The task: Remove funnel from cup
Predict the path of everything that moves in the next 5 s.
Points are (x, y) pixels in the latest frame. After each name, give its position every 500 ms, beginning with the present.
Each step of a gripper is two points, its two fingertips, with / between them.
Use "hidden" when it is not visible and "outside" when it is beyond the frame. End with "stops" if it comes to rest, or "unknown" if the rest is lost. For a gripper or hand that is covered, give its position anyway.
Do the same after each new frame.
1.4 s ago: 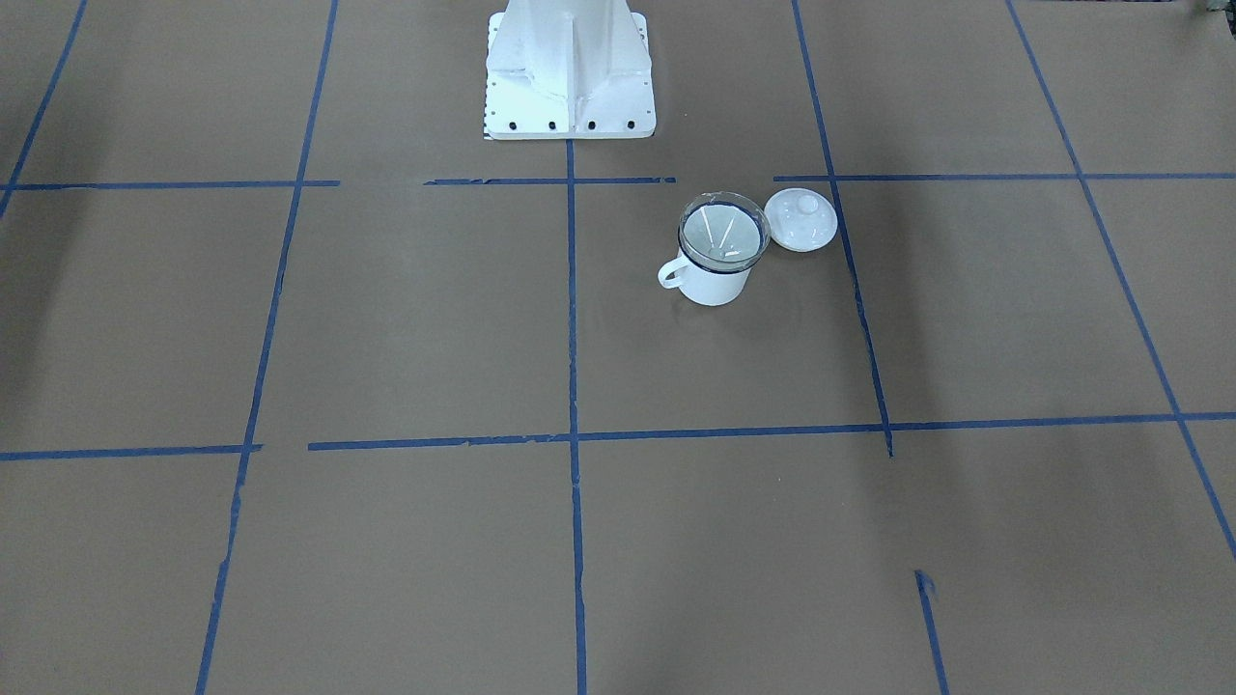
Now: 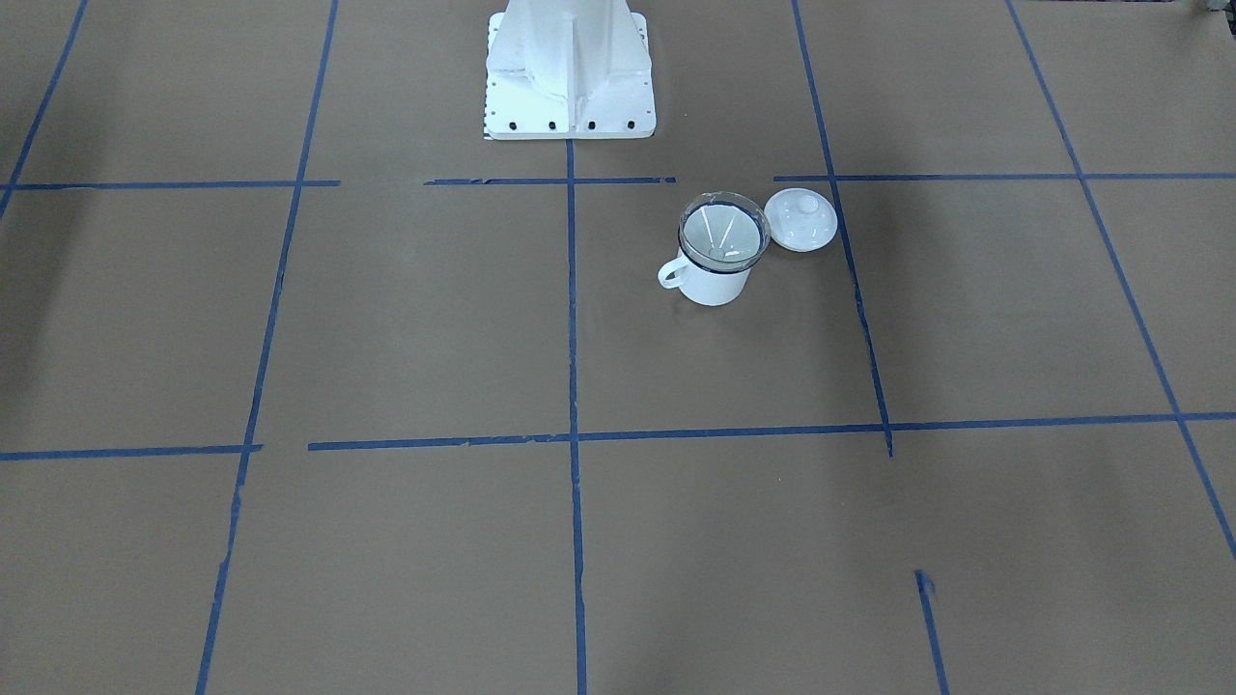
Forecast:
clear plastic funnel: (722, 237) (722, 237) (722, 237) (722, 237) (722, 237) (722, 237) (723, 237) (725, 236) (728, 236) (753, 261) (782, 290)
robot's left gripper: outside (1177, 262)/(1121, 283) (960, 257)/(924, 298) (806, 240)/(779, 292) (735, 243)/(711, 295) (728, 245)/(705, 295) (725, 256)/(709, 290) (722, 260)/(712, 284) (717, 267)/(716, 269) (736, 235)/(735, 238) (769, 245)/(768, 247)

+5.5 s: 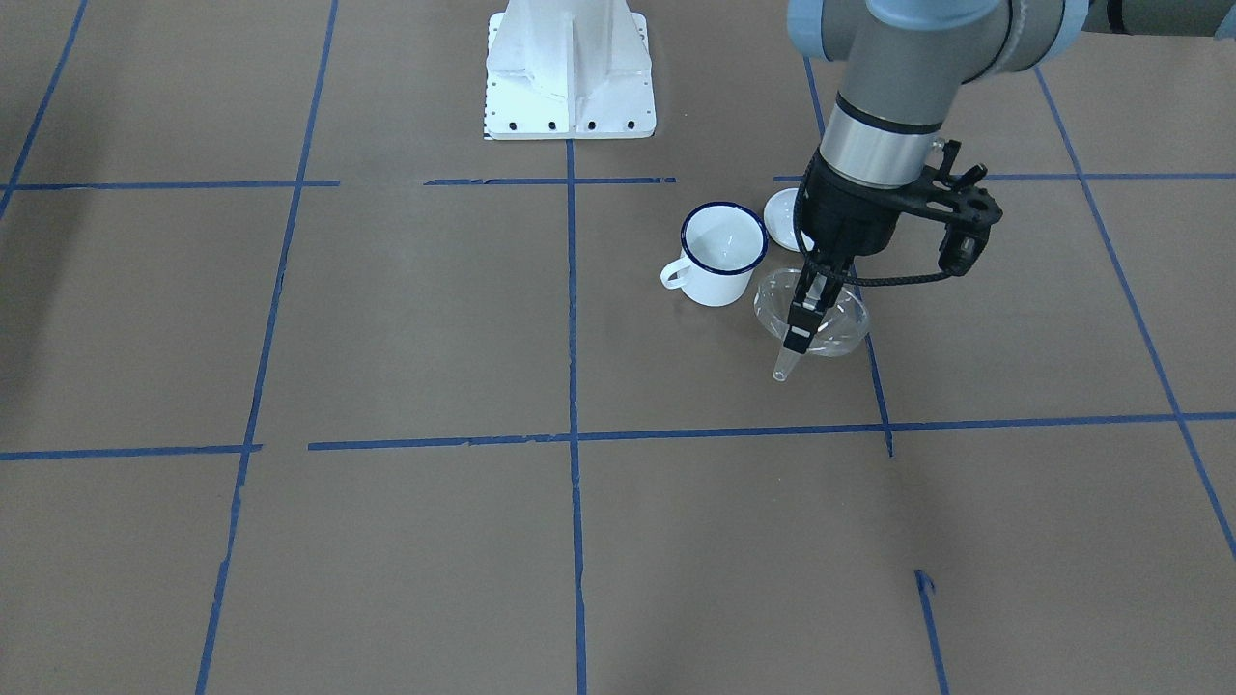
clear plastic funnel: (809, 319) (817, 427) (806, 443) (795, 460) (790, 468) stops
robot's left gripper: (796, 343)/(795, 345) (820, 455)/(820, 457) (817, 486)/(818, 487) (806, 485)/(806, 486) (790, 476)/(790, 477) (791, 459)/(791, 475) (834, 380)/(819, 408) (905, 283)/(871, 314) (886, 213)/(845, 239) (847, 188)/(808, 218) (820, 199)/(783, 227)

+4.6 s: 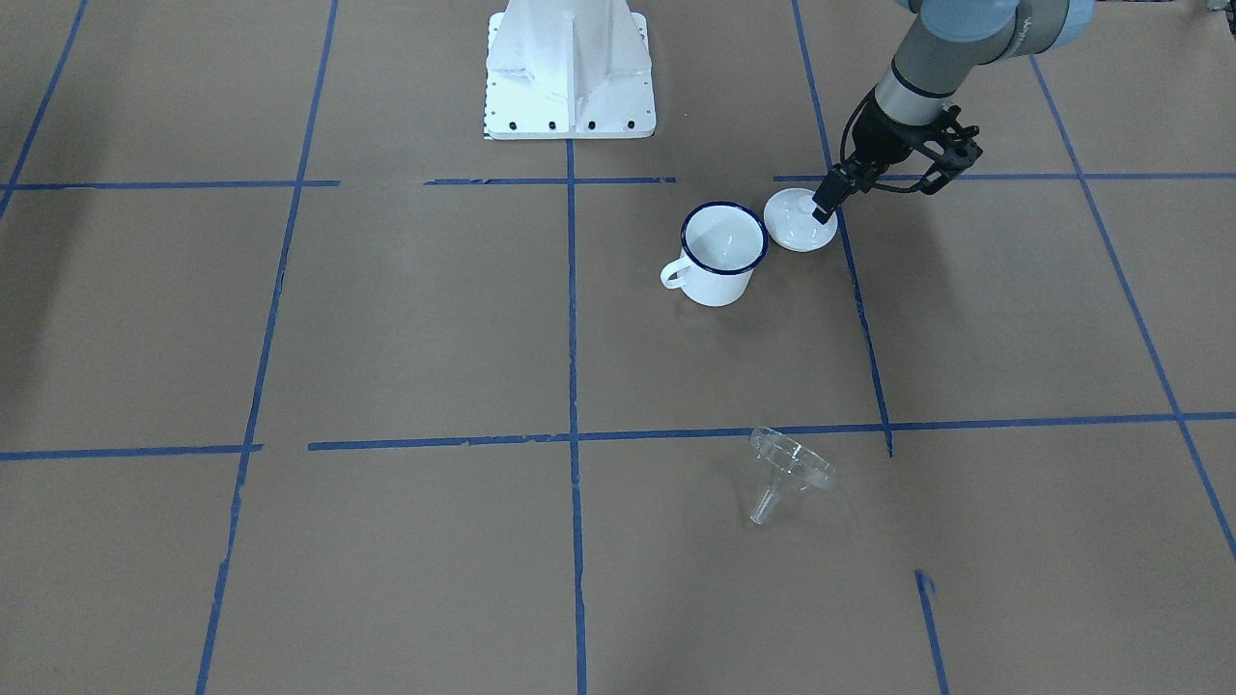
white round lid: (800, 220) (800, 220) (800, 220) (798, 220) (785, 218) (771, 215) (757, 217) (742, 222) (728, 227) stops
robot's left gripper: (841, 189)/(801, 219) (817, 201)/(781, 228) (810, 205)/(791, 220) (813, 204)/(798, 215) (825, 177)/(810, 189) (808, 175)/(793, 188) (765, 203)/(749, 217) (750, 210)/(734, 225) (742, 206)/(726, 220) stops

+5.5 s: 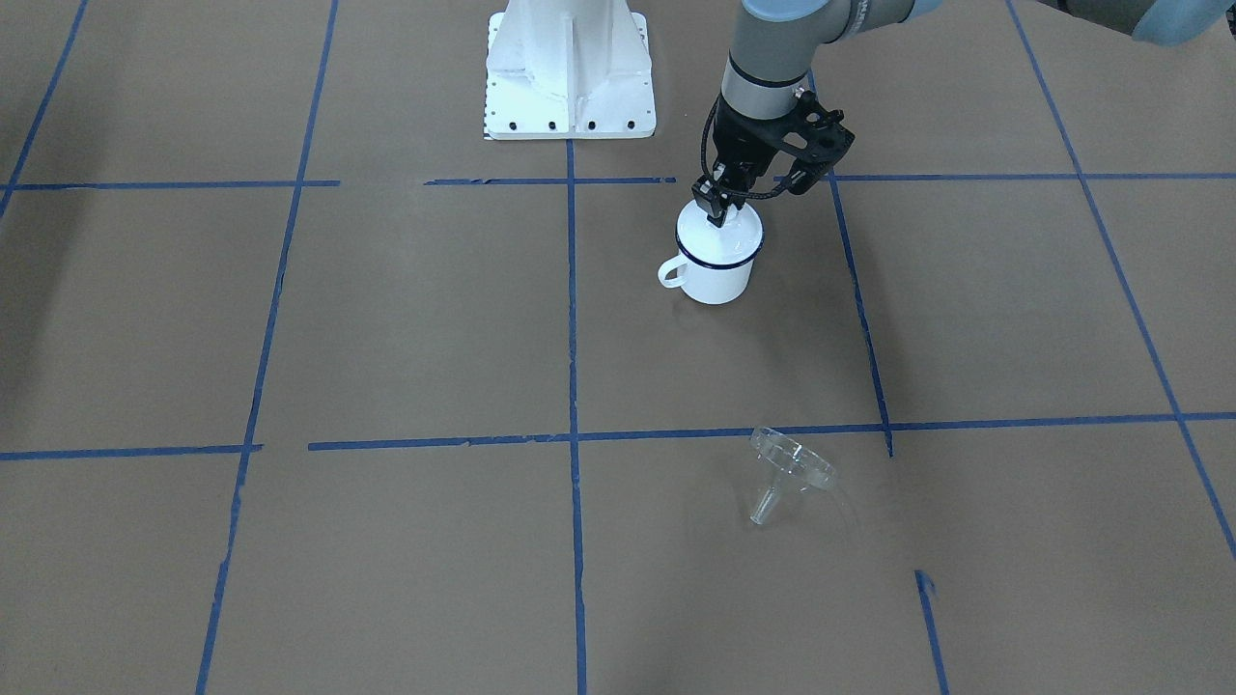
robot's left gripper: (733, 208)/(716, 223) (746, 203)/(716, 230) (794, 205)/(742, 237) (1018, 239)/(944, 254) outside/(1217, 262) outside outside outside outside outside outside

